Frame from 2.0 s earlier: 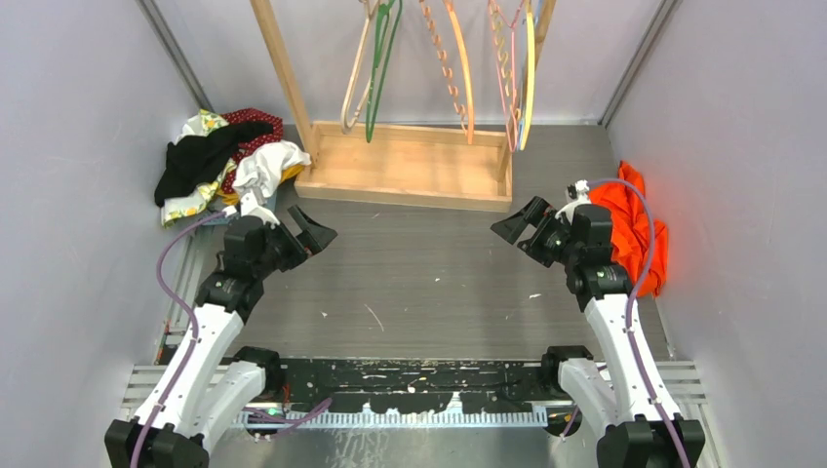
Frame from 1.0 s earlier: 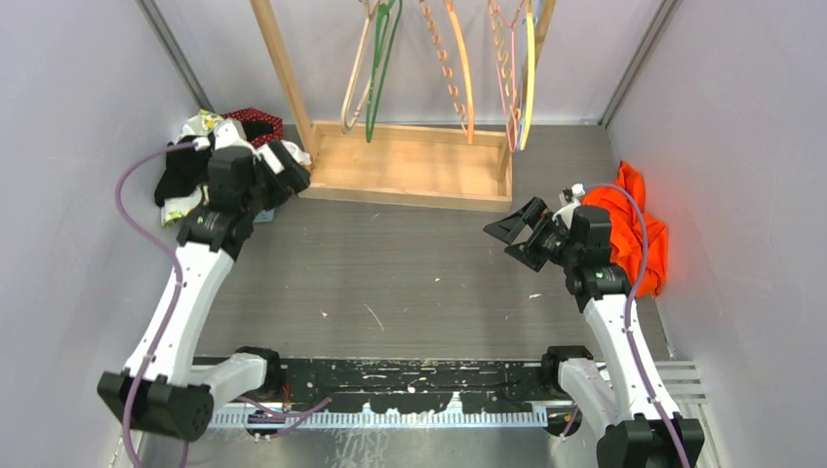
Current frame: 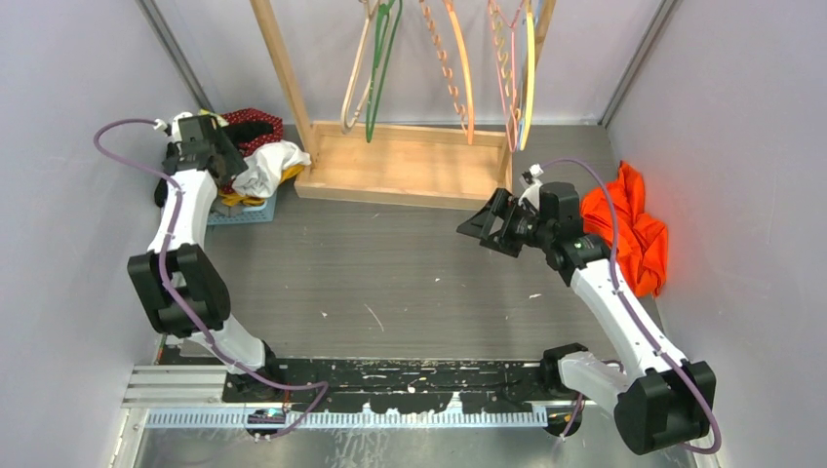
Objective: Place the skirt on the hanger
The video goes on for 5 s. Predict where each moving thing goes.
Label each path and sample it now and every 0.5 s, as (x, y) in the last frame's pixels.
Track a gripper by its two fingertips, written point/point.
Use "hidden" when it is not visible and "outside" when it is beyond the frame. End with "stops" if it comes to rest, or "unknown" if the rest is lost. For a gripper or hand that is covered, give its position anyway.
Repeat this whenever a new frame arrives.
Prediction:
black skirt: (202, 156) (202, 156) (202, 156) (202, 156) (247, 192) (337, 235) (387, 291) (405, 277) (408, 294) (404, 302) (395, 315)
robot's left gripper: (201, 191)/(233, 170) (199, 183)/(231, 165) (201, 163)/(233, 145) (211, 168)/(212, 167) (249, 175)/(250, 175) (328, 202)/(329, 201) (398, 260)/(399, 260) (409, 242)/(410, 242) (410, 243)/(411, 243) (374, 267)/(375, 267) (340, 322)/(344, 321)
robot's right gripper: (459, 229)/(480, 241) (455, 241)/(476, 253) (453, 246)/(474, 257) (451, 250)/(471, 261) (449, 251)/(469, 263) (453, 243)/(474, 254) (456, 247)/(477, 257) (440, 256)/(458, 261) (428, 266)/(443, 267) (430, 294)/(448, 292) (424, 281)/(444, 281)

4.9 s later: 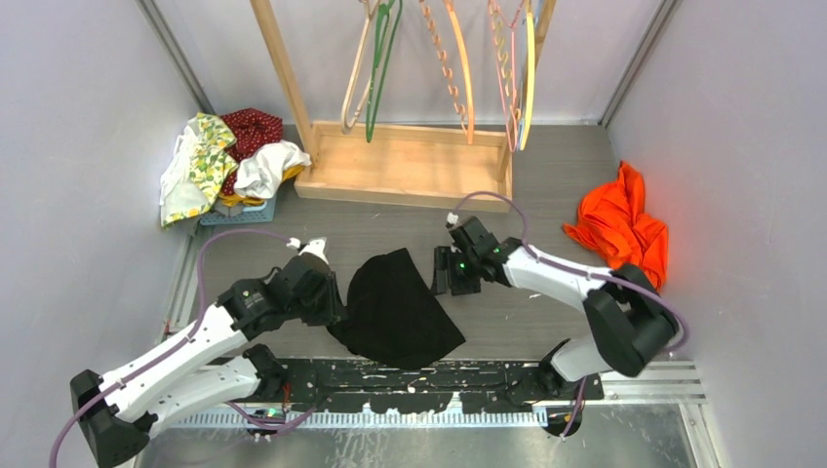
black skirt: (395, 315) (395, 315) (399, 312) (418, 293) (428, 284) (430, 287) (435, 292) (433, 293) (431, 292) (420, 287) (408, 283)
robot's left gripper: (342, 316)/(347, 316) (337, 327)/(342, 327) (334, 320)/(340, 319) (337, 294)/(343, 293) (350, 276)/(366, 274) (349, 253)/(366, 250) (392, 224)/(405, 225) (414, 228)/(422, 239) (424, 233)/(431, 245) (433, 240)/(433, 241) (398, 239)/(399, 240)
robot's right gripper: (431, 293)/(451, 293) (396, 257)/(419, 256) (405, 261)/(406, 261) (452, 232)/(452, 232) (458, 234)/(458, 234) (457, 237)/(458, 237) (453, 250)/(453, 250) (443, 248)/(443, 248) (438, 246)/(439, 246) (440, 245)/(440, 245) (432, 243)/(453, 240)

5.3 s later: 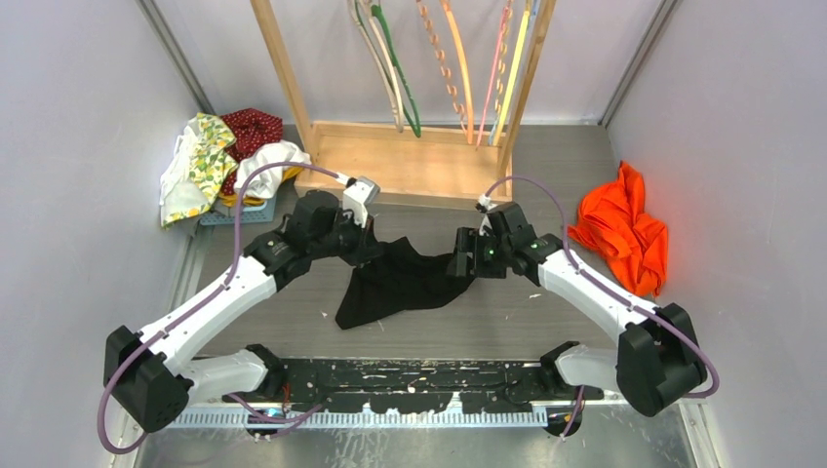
robot's left gripper: (381, 249)/(382, 250) (374, 248)/(375, 249) (367, 245)/(368, 245) (366, 245)/(367, 246) (341, 213)/(343, 214) (327, 215)/(329, 215) (317, 233)/(319, 233) (319, 236)/(320, 236) (344, 237)/(350, 235) (339, 229)/(346, 227) (329, 261)/(337, 258)
robot's right gripper: (447, 272)/(473, 274) (461, 258)/(482, 263) (461, 265)/(479, 270) (467, 261)/(468, 261) (478, 237)/(479, 237) (482, 250)/(483, 250) (475, 259)/(476, 259) (469, 254)/(469, 253) (465, 259)/(478, 266) (462, 234)/(473, 238) (438, 246)/(447, 248)

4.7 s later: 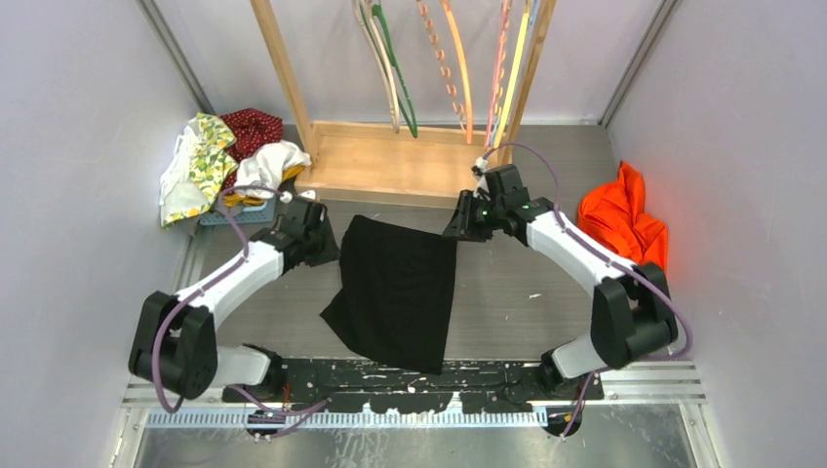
orange hanger: (451, 70) (451, 70) (451, 70) (451, 70) (451, 70) (449, 70) (445, 70) (442, 70) (437, 70) stops
robot's left gripper: (332, 258)/(340, 255) (327, 269)/(335, 266) (328, 271)/(336, 268) (329, 273)/(337, 270) (329, 271)/(337, 268) (331, 271)/(339, 268) (334, 273)/(342, 271) stops
robot's right gripper: (445, 235)/(454, 237) (442, 248)/(449, 250) (480, 253)/(488, 256) (498, 139)/(508, 142) (485, 118)/(490, 119) (473, 75)/(487, 78) (473, 74)/(490, 77) (460, 74)/(479, 76) (475, 73)/(496, 75) (489, 77)/(510, 80) (495, 83)/(500, 83)

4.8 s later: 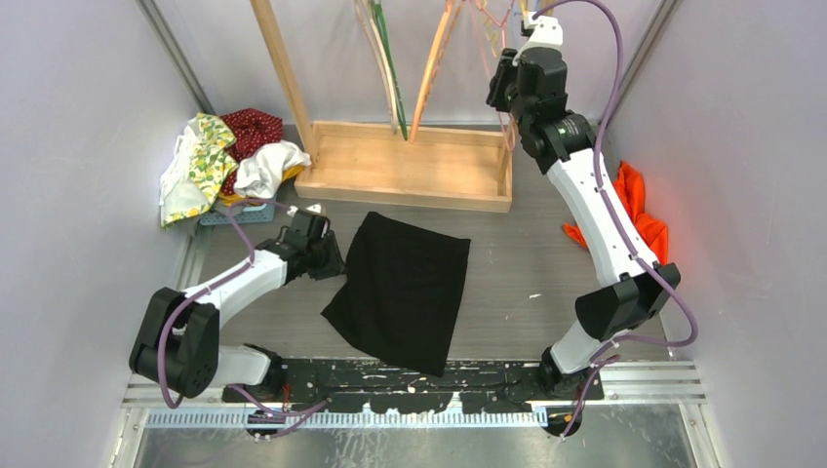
pink wire hanger: (498, 72) (503, 70) (504, 115) (455, 219) (408, 290) (386, 320) (378, 337) (381, 344) (382, 339) stops
robot's left gripper: (339, 273)/(346, 270) (339, 274)/(347, 271) (340, 269)/(347, 267) (335, 251)/(342, 249) (335, 268)/(341, 267) (343, 296)/(348, 295) (344, 307)/(348, 307) (349, 311)/(353, 311) (353, 320)/(357, 321) (348, 328)/(359, 329) (360, 323)/(360, 323)
robot's right gripper: (493, 82)/(505, 83) (497, 78)/(500, 78) (512, 102)/(515, 102) (473, 233)/(475, 232) (419, 317)/(420, 316) (403, 346)/(404, 345) (408, 351)/(409, 350) (406, 365)/(407, 363) (401, 356)/(402, 355) stops

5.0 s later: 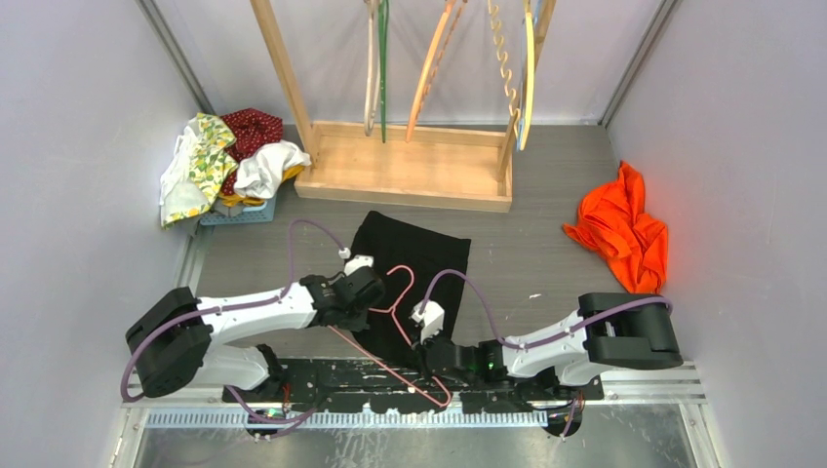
black skirt: (402, 291) (401, 291) (401, 291) (396, 292) (391, 293) (388, 290) (387, 280) (389, 270) (379, 238) (338, 197) (325, 135)
pink wire hanger: (388, 335) (394, 324) (399, 312) (399, 298) (398, 283) (397, 274) (401, 259) (409, 245) (397, 209) (353, 154) (323, 88)
robot's left gripper: (360, 323)/(360, 323) (359, 311)/(359, 311) (354, 307)/(354, 307) (339, 308)/(339, 308) (330, 310)/(330, 310) (325, 308)/(325, 308) (325, 305)/(329, 305) (333, 280)/(338, 279) (334, 271)/(339, 271) (326, 272)/(332, 272) (324, 279)/(330, 278)
robot's right gripper: (405, 354)/(406, 353) (411, 349)/(412, 348) (418, 336)/(419, 335) (416, 316)/(418, 315) (422, 298)/(424, 297) (421, 292)/(423, 291) (422, 274)/(424, 273) (423, 259)/(425, 258) (427, 236)/(428, 234) (370, 177)/(373, 175) (343, 120)/(345, 119)

